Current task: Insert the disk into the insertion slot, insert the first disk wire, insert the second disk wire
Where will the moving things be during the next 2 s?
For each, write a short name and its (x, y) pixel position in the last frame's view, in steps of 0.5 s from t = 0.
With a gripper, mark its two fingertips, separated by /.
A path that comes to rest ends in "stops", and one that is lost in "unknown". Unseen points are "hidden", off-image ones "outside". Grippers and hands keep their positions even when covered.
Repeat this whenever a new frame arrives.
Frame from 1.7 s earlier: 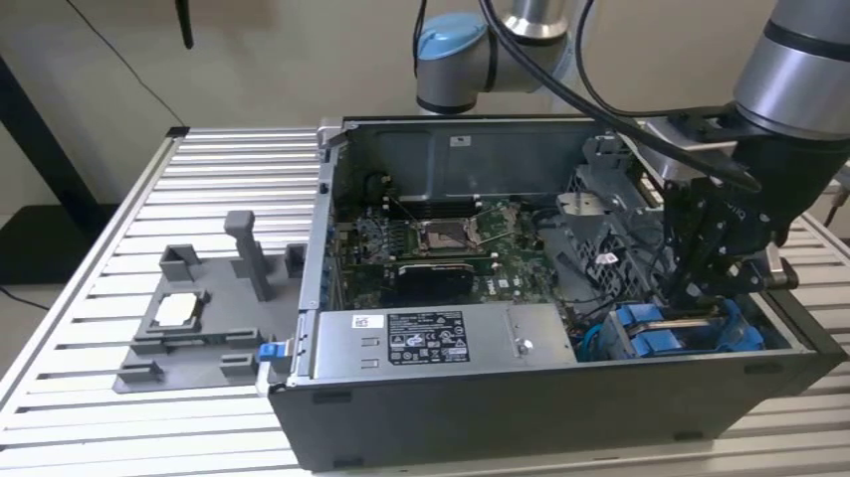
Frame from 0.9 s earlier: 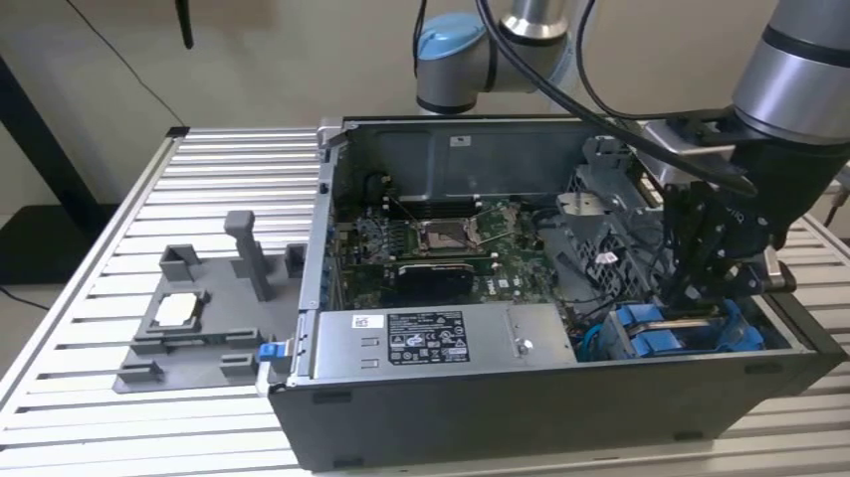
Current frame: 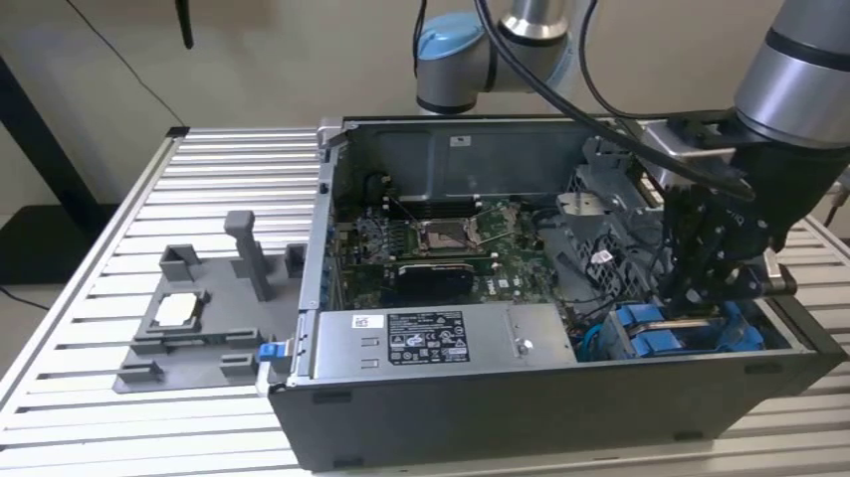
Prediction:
gripper: (670, 298)/(678, 310) (671, 290)/(678, 302) (673, 282)/(680, 294) (677, 274)/(685, 286) (681, 268)/(689, 280)

